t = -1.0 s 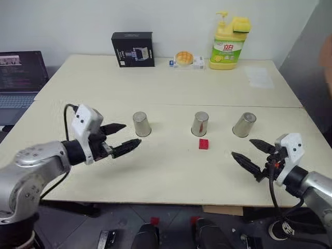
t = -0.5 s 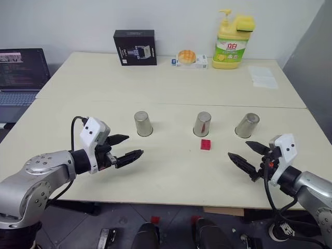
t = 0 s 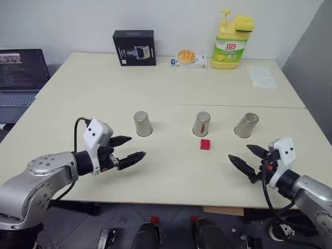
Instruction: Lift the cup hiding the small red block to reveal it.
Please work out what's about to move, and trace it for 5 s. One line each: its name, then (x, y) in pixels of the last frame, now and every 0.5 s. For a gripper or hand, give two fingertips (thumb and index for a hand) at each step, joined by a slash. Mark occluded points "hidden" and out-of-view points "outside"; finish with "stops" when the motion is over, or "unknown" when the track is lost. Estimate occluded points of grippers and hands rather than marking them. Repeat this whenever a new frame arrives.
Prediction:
steel cup: (143, 123) (143, 123) (143, 123) (143, 123) (143, 122) (182, 123) (194, 122) (197, 122) stops
steel cup: (201, 124) (201, 124) (201, 124) (206, 132) (197, 121) (159, 123) (155, 123) (156, 123) (156, 123) (156, 123) (143, 106)
small red block: (205, 144) (205, 144) (205, 144) (205, 144) hidden hidden hidden hidden hidden hidden (156, 128)
left gripper: (132, 138)/(146, 153) (134, 139)/(148, 154) (134, 139)/(148, 154) (134, 139)/(148, 154) (134, 138)/(148, 153) (133, 139)/(147, 154) (125, 137)/(142, 149) (117, 134)/(138, 142) (131, 129)/(151, 134) (146, 123)/(164, 126) (136, 106)/(153, 107)
right gripper: (246, 145)/(228, 155) (247, 145)/(229, 154) (245, 146)/(227, 155) (243, 146)/(226, 155) (243, 145)/(226, 155) (243, 145)/(225, 155) (234, 146)/(218, 159) (222, 145)/(210, 164) (226, 144)/(211, 162) stops
hand on the left: outside outside (238, 94)/(233, 92) (215, 134)/(196, 134) (201, 131)/(189, 128) (166, 128)/(150, 126) (202, 108)/(189, 107) (268, 75)/(261, 74) outside outside outside
hand on the right: outside outside outside (249, 67)/(242, 60) (136, 114)/(130, 113) (178, 115)/(173, 119) outside outside outside outside outside

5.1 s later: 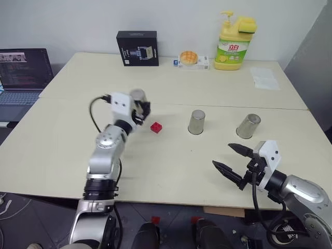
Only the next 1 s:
steel cup: (140, 102) (129, 119) (126, 120)
left gripper: (133, 102)/(149, 103) (123, 117)/(139, 117) (110, 133)/(132, 136)

